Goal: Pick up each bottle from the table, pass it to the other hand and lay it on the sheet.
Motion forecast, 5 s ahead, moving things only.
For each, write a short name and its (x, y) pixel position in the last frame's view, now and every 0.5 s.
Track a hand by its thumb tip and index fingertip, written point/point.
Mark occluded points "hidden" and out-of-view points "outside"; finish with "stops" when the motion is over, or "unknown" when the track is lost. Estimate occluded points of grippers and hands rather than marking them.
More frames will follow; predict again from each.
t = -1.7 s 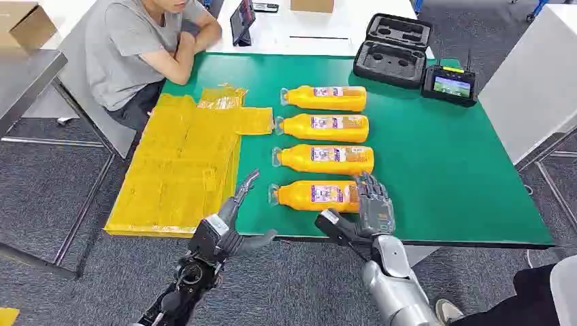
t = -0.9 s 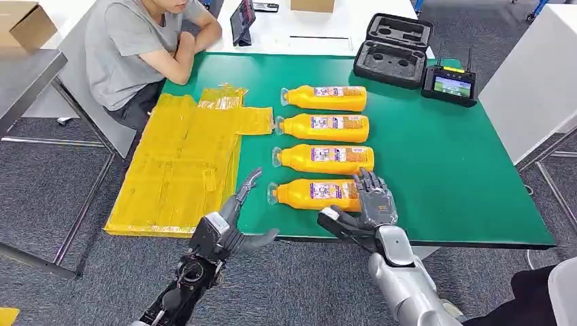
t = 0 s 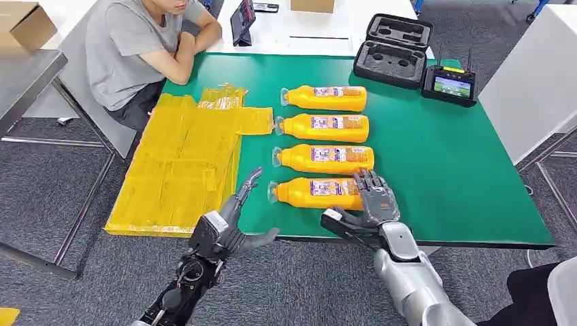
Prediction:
orange detergent bottle: (321, 193) (321, 192) (320, 191) (319, 190) (316, 189) (314, 188) (326, 175) (326, 167) (300, 171) (286, 179) (288, 180)
left robot hand: (278, 231)/(261, 168) (278, 232)/(262, 169) (279, 233)/(263, 170) (279, 233)/(263, 171) (278, 232)/(261, 170) (276, 231)/(259, 169) (267, 218)/(241, 165) (263, 215)/(235, 171) (268, 219)/(246, 179) (270, 218)/(251, 181) (270, 221)/(255, 185)
right robot hand: (334, 209)/(355, 174) (335, 208)/(352, 175) (336, 207)/(350, 177) (336, 208)/(347, 178) (335, 211)/(346, 180) (335, 214)/(345, 182) (342, 207)/(359, 176) (340, 202)/(362, 170) (318, 206)/(340, 170) (307, 213)/(327, 176) (311, 215)/(329, 177)

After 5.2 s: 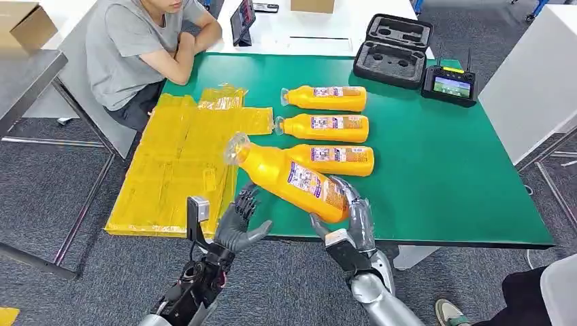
orange detergent bottle: (290, 180) (288, 179) (279, 175) (277, 176) (271, 182) (266, 187) (263, 188) (262, 186) stops
right robot hand: (313, 215)/(331, 177) (309, 214)/(328, 176) (304, 211)/(321, 173) (301, 212)/(318, 174) (297, 216)/(313, 178) (293, 220)/(308, 182) (290, 222)/(305, 183) (289, 222)/(304, 183) (287, 221)/(303, 182) stops

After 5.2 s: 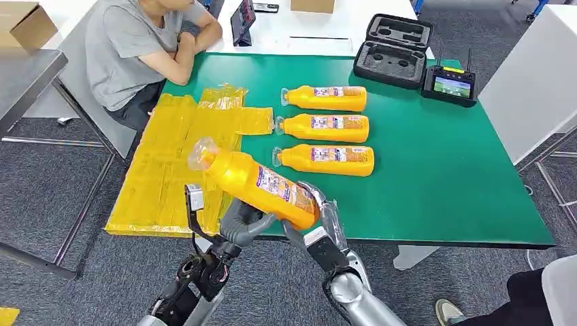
orange detergent bottle: (258, 186) (256, 185) (255, 184) (252, 182) (245, 179) (237, 175) (226, 172) (216, 174) (208, 182) (200, 184) (195, 185)
left robot hand: (274, 215)/(256, 186) (273, 213)/(254, 185) (272, 210)/(252, 184) (270, 207)/(247, 182) (266, 202)/(238, 177) (258, 197)/(225, 171) (242, 193)/(210, 162) (222, 194)/(201, 158) (203, 200)/(196, 164) (193, 202)/(189, 165) (189, 203)/(185, 167)
right robot hand: (285, 222)/(298, 183) (283, 223)/(301, 179) (281, 223)/(303, 174) (285, 223)/(305, 173) (297, 223)/(307, 176) (305, 224)/(308, 178) (306, 226)/(310, 179) (308, 229)/(313, 182) stops

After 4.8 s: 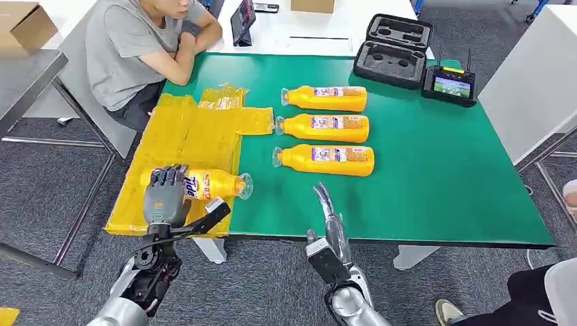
orange detergent bottle: (195, 184) (195, 186) (195, 185) (199, 182) (199, 181) (199, 181) (199, 181) (200, 180) (200, 158) (200, 108) (200, 87)
orange detergent bottle: (325, 159) (325, 159) (325, 159) (325, 159) (325, 159) (325, 159) (325, 159) (325, 159) (326, 159) (326, 159) (324, 180)
left robot hand: (188, 203)/(184, 166) (189, 204)/(187, 168) (192, 204)/(190, 167) (195, 204)/(193, 164) (205, 208)/(204, 165) (220, 210)/(221, 165) (233, 215)/(234, 170) (239, 225)/(234, 178) (246, 229)/(231, 180) (249, 233)/(230, 182) (253, 236)/(232, 186)
right robot hand: (311, 231)/(316, 186) (309, 228)/(313, 183) (310, 226)/(314, 182) (311, 225)/(314, 182) (313, 226)/(317, 182) (315, 228)/(320, 185) (317, 232)/(322, 188) (317, 229)/(334, 184) (324, 220)/(364, 175) (342, 211)/(396, 171) (356, 208)/(416, 169)
seated person's left-side hand: (183, 34)/(191, 34) (183, 34)/(191, 34) (183, 35)/(191, 35) (183, 35)/(191, 35) (183, 35)/(191, 35) (183, 35)/(191, 35) (183, 31)/(191, 31) (184, 85)/(184, 92) (208, 169)/(197, 185) (267, 159)/(261, 173) (281, 144)/(276, 163)

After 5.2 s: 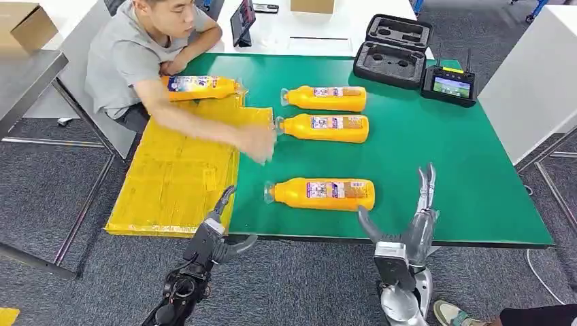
left robot hand: (255, 237)/(234, 187) (267, 236)/(247, 185) (271, 235)/(252, 183) (276, 233)/(257, 178) (280, 229)/(261, 173) (284, 226)/(266, 169) stops
right robot hand: (361, 208)/(421, 168) (348, 214)/(379, 169) (350, 212)/(372, 165) (350, 214)/(365, 166) (348, 217)/(358, 170) (346, 218)/(353, 172) (344, 218)/(352, 171) (344, 213)/(352, 172) (344, 203)/(352, 175) (345, 204)/(352, 177) (347, 207)/(353, 178)
seated person's left-side hand: (274, 137)/(270, 159) (170, 41)/(166, 50) (181, 31)/(186, 36) (187, 28)/(195, 30) (190, 29)/(198, 30) stops

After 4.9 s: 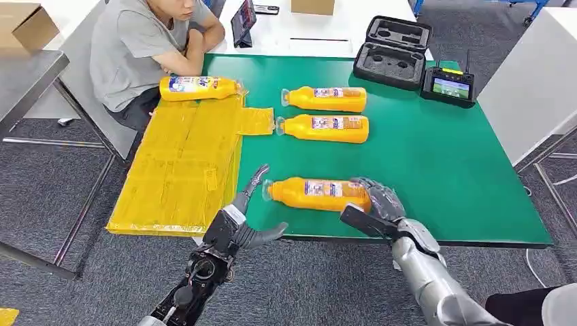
orange detergent bottle: (320, 194) (324, 177) (334, 159) (309, 151) (279, 158) (276, 163) (279, 169) (280, 174) (271, 175) (258, 175) (253, 176)
left robot hand: (287, 224)/(268, 166) (287, 224)/(269, 166) (280, 218)/(258, 163) (279, 218)/(259, 167) (271, 211)/(252, 169) (256, 201)/(243, 167) (252, 198)/(243, 166) (257, 200)/(249, 172) (262, 201)/(251, 174) (267, 202)/(252, 176) (269, 202)/(252, 176)
right robot hand: (346, 206)/(351, 179) (349, 209)/(360, 175) (352, 198)/(372, 166) (333, 194)/(355, 156) (311, 204)/(330, 162) (307, 207)/(326, 166) (311, 211)/(327, 170) (312, 214)/(327, 174) (304, 214)/(318, 174) (294, 214)/(307, 172) (290, 214)/(302, 173)

